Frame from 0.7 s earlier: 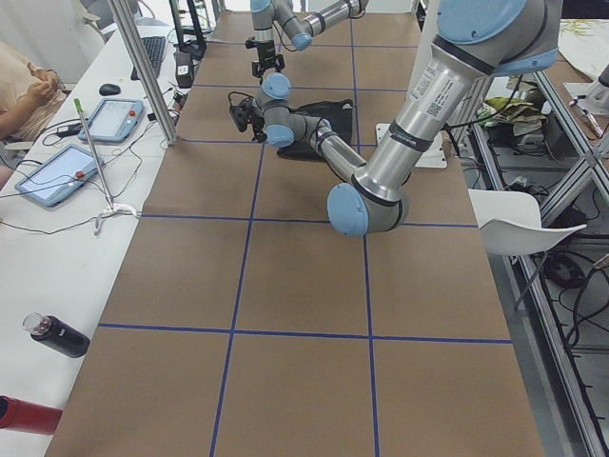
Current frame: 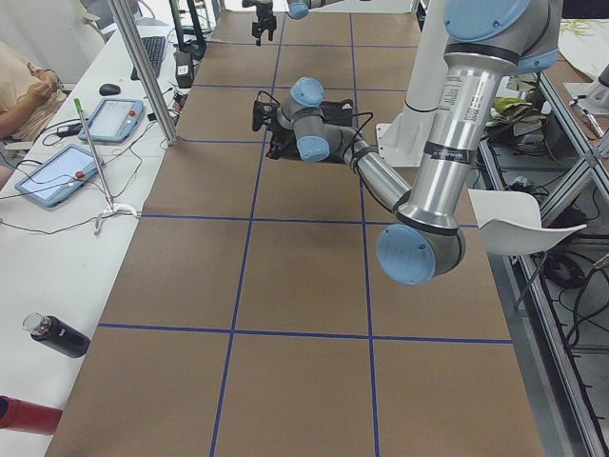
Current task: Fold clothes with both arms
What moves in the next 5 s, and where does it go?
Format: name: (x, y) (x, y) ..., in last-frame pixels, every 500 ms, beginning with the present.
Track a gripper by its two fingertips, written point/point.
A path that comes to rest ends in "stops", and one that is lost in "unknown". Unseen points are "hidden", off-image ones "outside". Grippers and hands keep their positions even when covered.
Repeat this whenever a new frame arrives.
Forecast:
robot's left gripper: (268, 155)/(269, 131) (261, 190)/(274, 169) (247, 244)/(268, 223) (244, 279)/(264, 254) (250, 283)/(269, 257) (249, 279)/(268, 253) (245, 283)/(264, 256) (240, 288)/(255, 260) (239, 286)/(254, 258) (238, 282)/(253, 254) (237, 277)/(253, 249)
robot's right gripper: (261, 48)/(272, 43) (277, 23)/(282, 17) (296, 10)/(296, 2) (301, 5)/outside (300, 1)/outside (300, 1)/outside (308, 5)/outside (309, 5)/outside (304, 5)/outside stops

